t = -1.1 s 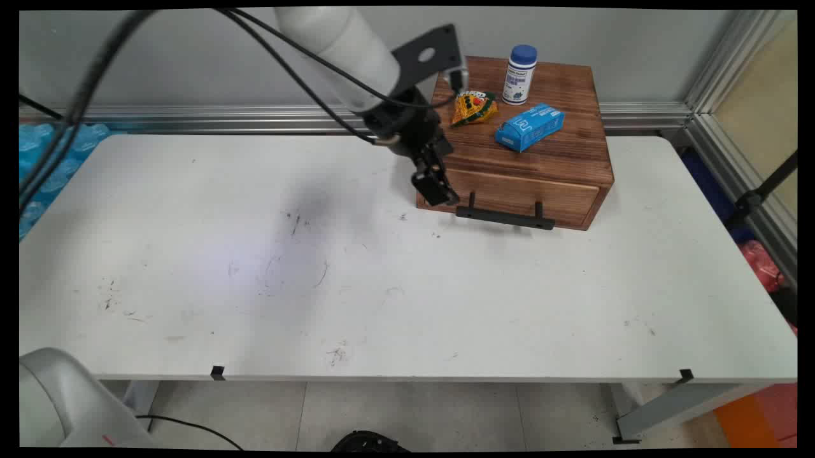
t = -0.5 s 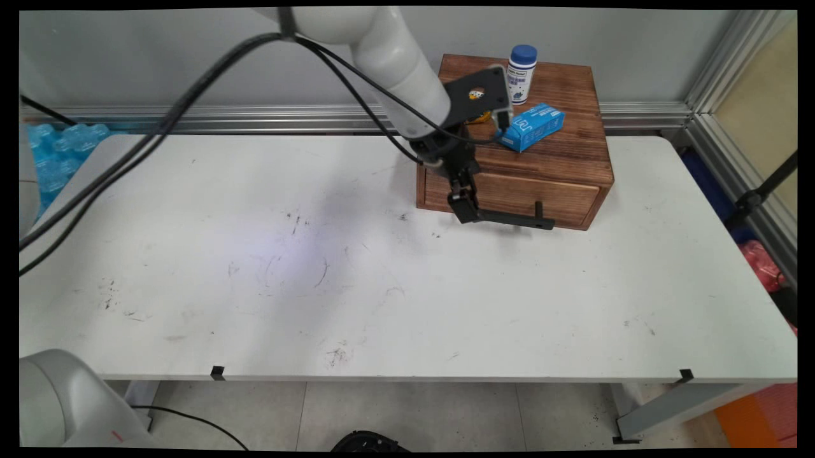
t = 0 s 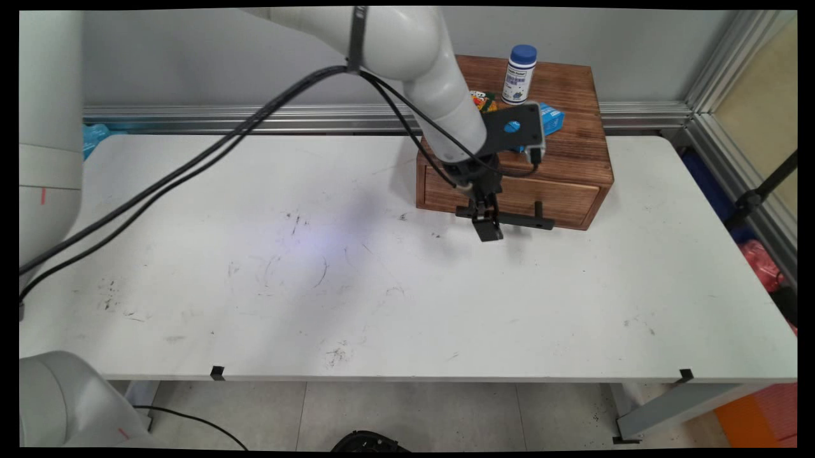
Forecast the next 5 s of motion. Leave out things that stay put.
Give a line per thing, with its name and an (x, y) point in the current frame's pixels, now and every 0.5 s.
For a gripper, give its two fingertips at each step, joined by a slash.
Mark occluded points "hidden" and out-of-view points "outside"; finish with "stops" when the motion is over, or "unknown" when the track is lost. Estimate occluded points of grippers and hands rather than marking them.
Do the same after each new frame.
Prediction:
wooden drawer with black handle: (513, 158) (513, 158) (513, 158) (513, 159) (513, 163) (512, 171) (511, 184) (511, 196) (510, 210) (509, 224) (507, 238)
black robot gripper: (492, 239)/(493, 207) (498, 250)/(499, 212) (504, 261)/(506, 216) (503, 265)/(505, 218) (501, 272)/(503, 223) (498, 284)/(501, 234) (493, 303)/(497, 250) (488, 322)/(494, 266) (482, 343)/(490, 284) (476, 366)/(486, 304) (469, 388)/(480, 323)

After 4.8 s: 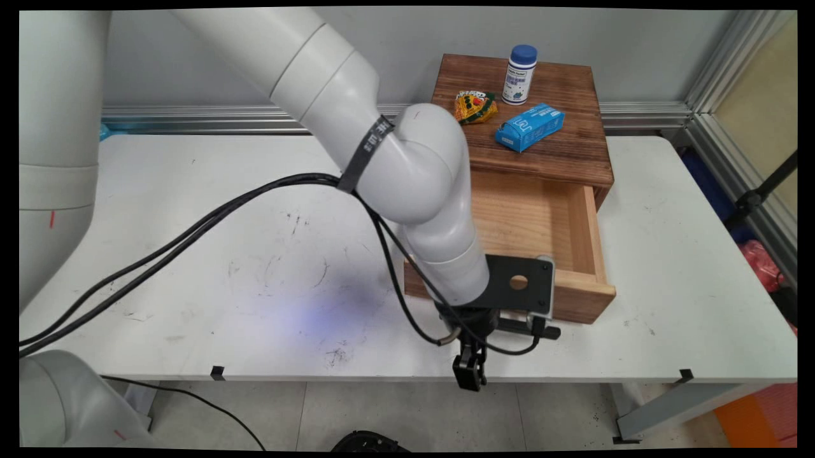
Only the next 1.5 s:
wooden drawer with black handle: (508, 233) (506, 247) (505, 259) (504, 265)
black robot gripper: (472, 380)/(483, 316) (465, 401)/(477, 336) (458, 422)/(471, 356) (455, 433)/(467, 365)

